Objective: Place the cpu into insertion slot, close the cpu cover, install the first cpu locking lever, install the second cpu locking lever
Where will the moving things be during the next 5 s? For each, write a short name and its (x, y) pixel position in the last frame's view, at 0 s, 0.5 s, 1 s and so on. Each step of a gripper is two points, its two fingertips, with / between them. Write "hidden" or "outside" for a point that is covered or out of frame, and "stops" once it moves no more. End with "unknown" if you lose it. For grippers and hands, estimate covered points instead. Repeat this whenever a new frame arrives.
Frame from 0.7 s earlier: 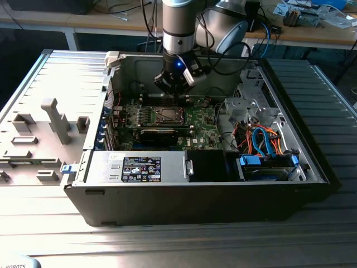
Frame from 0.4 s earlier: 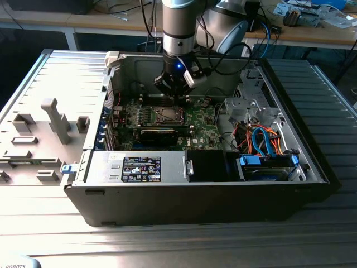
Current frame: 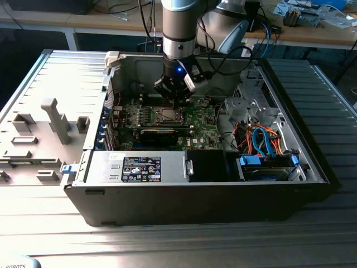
gripper: (176, 108)/(176, 108) (176, 111)/(176, 111) (177, 107)/(177, 107) (178, 100)/(177, 100) (178, 98)/(178, 98) (178, 98)/(178, 98) (178, 98)/(178, 98) (178, 100)/(178, 100) (178, 105)/(178, 105) (178, 108)/(178, 108) (178, 111)/(178, 111)

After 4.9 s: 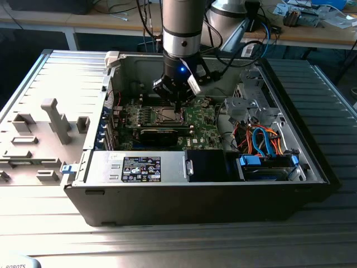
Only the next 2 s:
metal cpu locking lever: (180, 117) (177, 119) (175, 120) (172, 122) (171, 123)
gripper: (178, 110)/(178, 110) (175, 114)/(174, 114) (168, 116)/(168, 116) (165, 119)/(165, 119) (163, 120)/(163, 120)

